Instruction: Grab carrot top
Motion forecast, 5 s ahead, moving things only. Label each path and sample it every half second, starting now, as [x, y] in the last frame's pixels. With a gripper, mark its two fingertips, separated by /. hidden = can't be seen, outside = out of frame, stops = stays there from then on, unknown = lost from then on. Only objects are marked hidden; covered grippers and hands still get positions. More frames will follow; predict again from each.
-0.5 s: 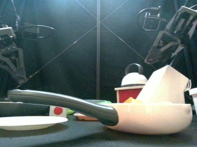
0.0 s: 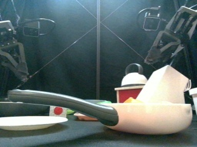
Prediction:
pink pan with gray handle: [127, 114] [127, 114] [127, 114] [127, 114] [127, 114] [127, 114] [127, 114] [127, 114] [128, 112] [122, 112] [121, 109]
orange toy carrot top: [136, 106] [136, 106] [136, 106] [136, 106] [136, 106] [136, 106] [136, 106] [136, 106] [138, 105] [133, 106] [129, 106]
robot's left gripper: [24, 72]/[24, 64] [34, 64]/[30, 54] [50, 51]/[48, 42] [51, 46]/[48, 35] [48, 44]/[41, 30] [47, 47]/[40, 34] [47, 50]/[41, 38] [47, 50]/[41, 38] [46, 51]/[40, 39] stops
robot's right gripper: [152, 52]/[148, 62] [139, 50]/[137, 59] [126, 40]/[128, 51] [141, 51]/[146, 61] [158, 38]/[157, 54] [161, 65]/[154, 76] [162, 73]/[153, 82] [166, 87]/[154, 92] [169, 100]/[155, 101] [136, 90]/[135, 92] [128, 79]/[129, 84]

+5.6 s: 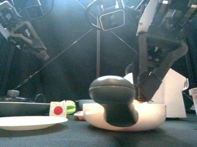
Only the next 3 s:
pink pan with gray handle: [121, 108] [121, 108] [123, 114] [119, 117] [115, 115] [114, 112] [115, 110]
orange toy carrot top: [130, 106] [130, 106] [131, 107] [130, 108] [127, 107] [125, 95] [124, 75]
robot's right gripper: [146, 84]/[139, 90] [146, 77]/[136, 87] [145, 89]/[136, 95] [141, 94]/[133, 99] [136, 99]/[130, 103] [136, 105]/[131, 107] [131, 71]/[128, 81]

